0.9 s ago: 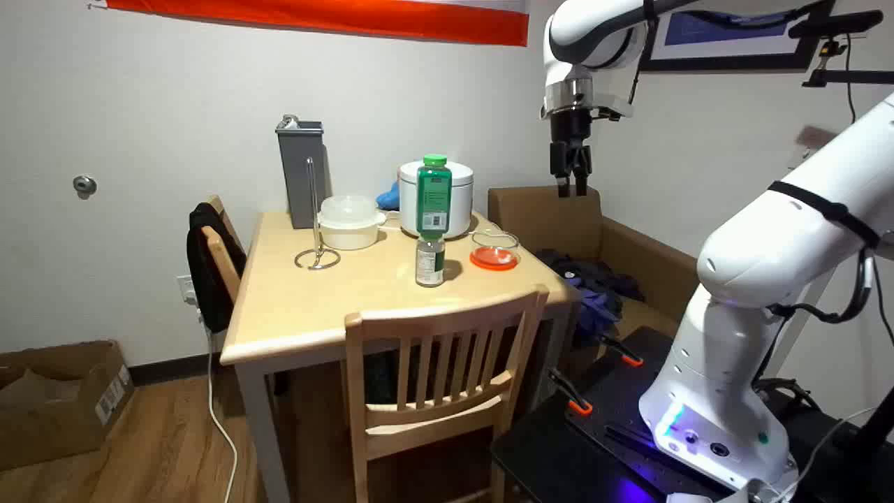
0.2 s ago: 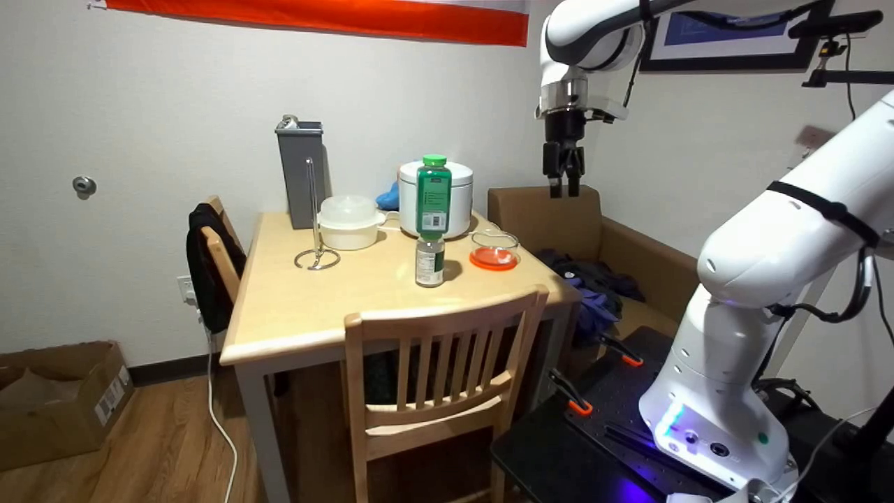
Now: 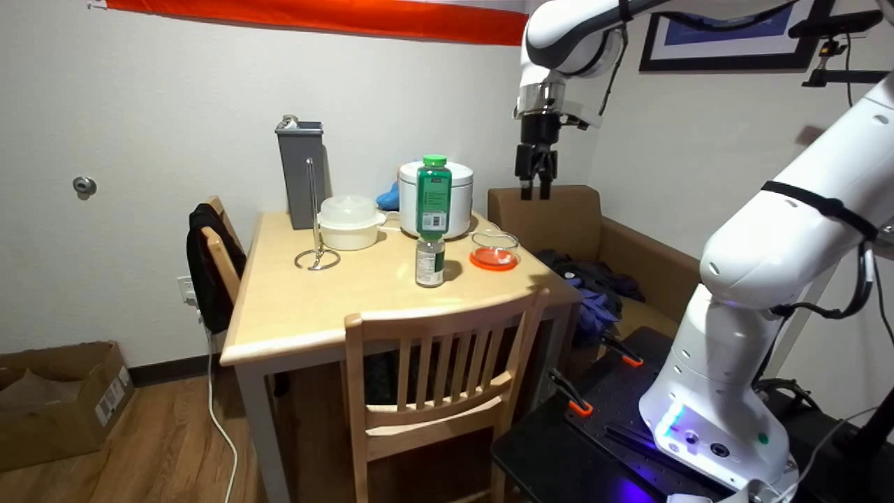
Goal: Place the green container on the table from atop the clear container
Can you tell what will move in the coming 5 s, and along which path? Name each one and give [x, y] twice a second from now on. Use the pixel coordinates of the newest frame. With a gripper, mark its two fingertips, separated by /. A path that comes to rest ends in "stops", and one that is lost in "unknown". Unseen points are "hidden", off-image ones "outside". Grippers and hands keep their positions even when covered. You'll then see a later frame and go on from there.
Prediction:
gripper: [541, 200]/[525, 200] [480, 191]/[464, 194] [474, 160]/[455, 162] [460, 148]/[440, 149] [456, 153]/[436, 154] [454, 136]/[432, 141] [456, 132]/[433, 138] [453, 137]/[431, 142] [449, 142]/[426, 147] [445, 151]/[422, 154] [447, 154]/[423, 157]

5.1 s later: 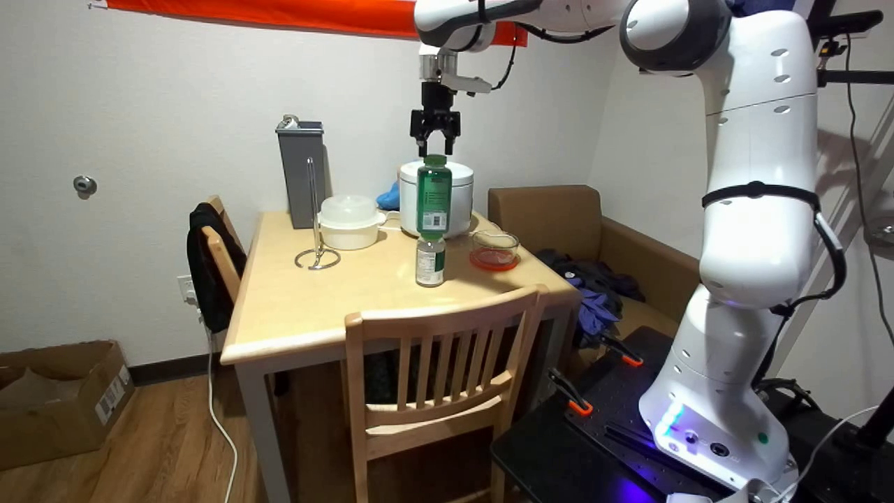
green plastic bottle: [434, 197] [433, 196] [433, 194] [431, 192] [420, 180] [401, 179] [379, 195] [372, 219] [372, 237] [371, 247] [369, 252]
gripper: [447, 155]/[424, 157] [447, 160]/[424, 162] [443, 165]/[428, 167] [444, 162]/[427, 163] [437, 146]/[421, 147] [413, 145]/[397, 146] [390, 160]/[374, 162] [383, 185]/[368, 188] [383, 207]/[367, 211] [384, 217]/[369, 220] [382, 221]/[366, 225]

